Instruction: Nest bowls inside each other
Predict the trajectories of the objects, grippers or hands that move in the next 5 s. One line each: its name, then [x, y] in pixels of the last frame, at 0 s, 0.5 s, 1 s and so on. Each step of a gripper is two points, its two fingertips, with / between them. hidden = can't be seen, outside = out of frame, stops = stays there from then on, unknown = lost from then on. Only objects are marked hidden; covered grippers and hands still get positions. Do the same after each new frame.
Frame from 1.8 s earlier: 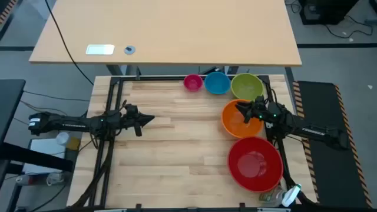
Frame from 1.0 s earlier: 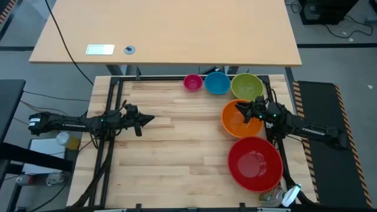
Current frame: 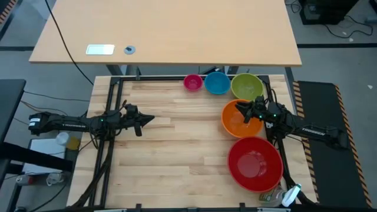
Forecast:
orange bowl: [242, 118] [242, 118] [242, 118] [242, 118] [242, 118] [242, 118] [242, 118] [242, 118] [242, 118] [234, 114] [228, 116]
robot's left gripper: [155, 117]/[155, 117] [153, 111]/[153, 111] [150, 105]/[150, 105] [142, 93]/[142, 93] [155, 90]/[155, 90] [157, 89]/[157, 89] [157, 90]/[159, 92] [159, 94]/[161, 96] stops
robot's right gripper: [236, 104]/[237, 102] [236, 104]/[237, 102] [236, 104]/[237, 102] [248, 91]/[247, 88] [241, 98]/[243, 95] [228, 102]/[230, 100] [252, 105]/[257, 103] [257, 114]/[265, 111] [257, 113]/[259, 112] [252, 108]/[252, 107] [242, 106]/[243, 106]

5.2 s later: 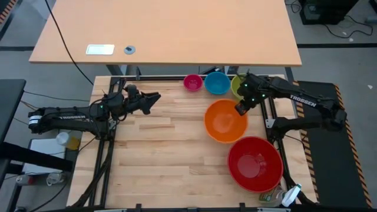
orange bowl: [226, 121] [240, 148] [259, 157] [257, 158] [254, 162] stops
robot's right gripper: [239, 110]/[239, 110] [242, 130]/[242, 130] [261, 137]/[262, 136] [259, 142]/[260, 137] [261, 141]/[264, 135] [243, 117]/[249, 113] [250, 95]/[258, 96] [252, 101]/[259, 105] [254, 100]/[257, 102] [256, 99]/[256, 99] [247, 80]/[248, 81]

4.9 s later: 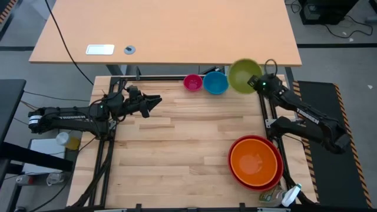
green bowl: [245, 76] [253, 110] [262, 144] [256, 154] [257, 165] [256, 165] stops
robot's left gripper: [160, 96]/[162, 98] [160, 95]/[161, 97] [156, 87]/[158, 88] [156, 87]/[158, 88] [156, 87]/[158, 89] [156, 87]/[159, 89] [156, 87]/[159, 89] [156, 88]/[159, 89] [157, 89]/[159, 90] [158, 91]/[160, 93] [160, 93]/[161, 95]
robot's right gripper: [255, 84]/[255, 84] [239, 104]/[239, 104] [261, 131]/[261, 131] [254, 137]/[254, 137] [255, 148]/[255, 147] [258, 154]/[259, 146] [250, 135]/[252, 125] [219, 105]/[225, 100] [225, 84]/[232, 86] [221, 90]/[225, 92] [228, 89]/[229, 90]

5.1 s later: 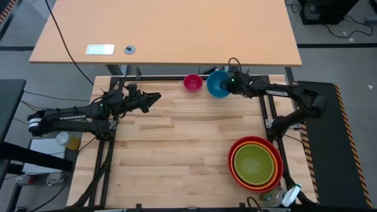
blue bowl: [220, 84] [232, 120] [259, 151] [253, 161] [253, 161] stops
robot's left gripper: [160, 93]/[161, 95] [160, 92]/[162, 93] [171, 94]/[174, 96] [172, 92]/[176, 94] [172, 93]/[176, 95] [173, 95]/[177, 97] [177, 100]/[180, 101] [183, 91]/[188, 91] [182, 88]/[187, 86] [186, 87]/[189, 86] [188, 88]/[188, 88]
robot's right gripper: [228, 88]/[228, 88] [234, 114]/[234, 114] [256, 140]/[256, 140] [253, 150]/[253, 149] [256, 157]/[258, 148] [254, 146]/[257, 137] [254, 139]/[257, 130] [245, 136]/[249, 128] [241, 133]/[246, 125] [237, 130]/[243, 122] [236, 130]/[242, 124]

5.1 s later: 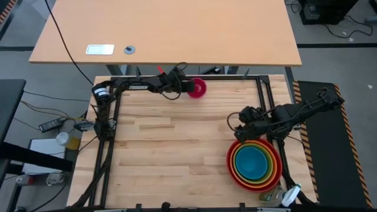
small pink bowl: [196, 88] [205, 102] [224, 120] [240, 145] [246, 157] [247, 164] [251, 163] [254, 163] stops
robot's left gripper: [189, 88]/[189, 88] [197, 99]/[197, 99] [214, 113]/[214, 113] [236, 139]/[236, 139] [245, 148]/[245, 149] [246, 153]/[246, 153] [245, 149]/[244, 156] [234, 141]/[233, 151] [220, 132]/[219, 137] [204, 124]/[203, 127] [187, 130]/[187, 131]
robot's right gripper: [235, 128]/[241, 122] [222, 103]/[228, 99] [234, 85]/[241, 82] [245, 68]/[252, 66] [245, 70]/[251, 67] [244, 71]/[250, 68] [245, 71]/[251, 68] [246, 74]/[252, 71] [245, 96]/[248, 91] [248, 113]/[249, 107] [253, 138]/[253, 131]

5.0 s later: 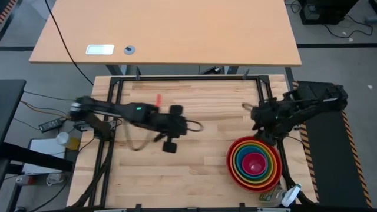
robot's left gripper: [187, 130]/[187, 131] [158, 111]/[158, 111] [146, 100]/[146, 100] [147, 102]/[147, 102] [146, 102]/[146, 102] [143, 107]/[143, 107] [140, 108]/[140, 108] [141, 110]/[141, 110] [141, 110]/[141, 110] [142, 113]/[142, 113] [147, 118]/[147, 118]
robot's right gripper: [253, 138]/[253, 131] [260, 168]/[257, 159] [262, 175]/[262, 166] [263, 171]/[263, 163] [244, 152]/[246, 146] [244, 117]/[245, 115] [248, 109]/[248, 107] [249, 103]/[250, 102] [244, 100]/[244, 99] [240, 105]/[240, 104] [237, 111]/[237, 109]

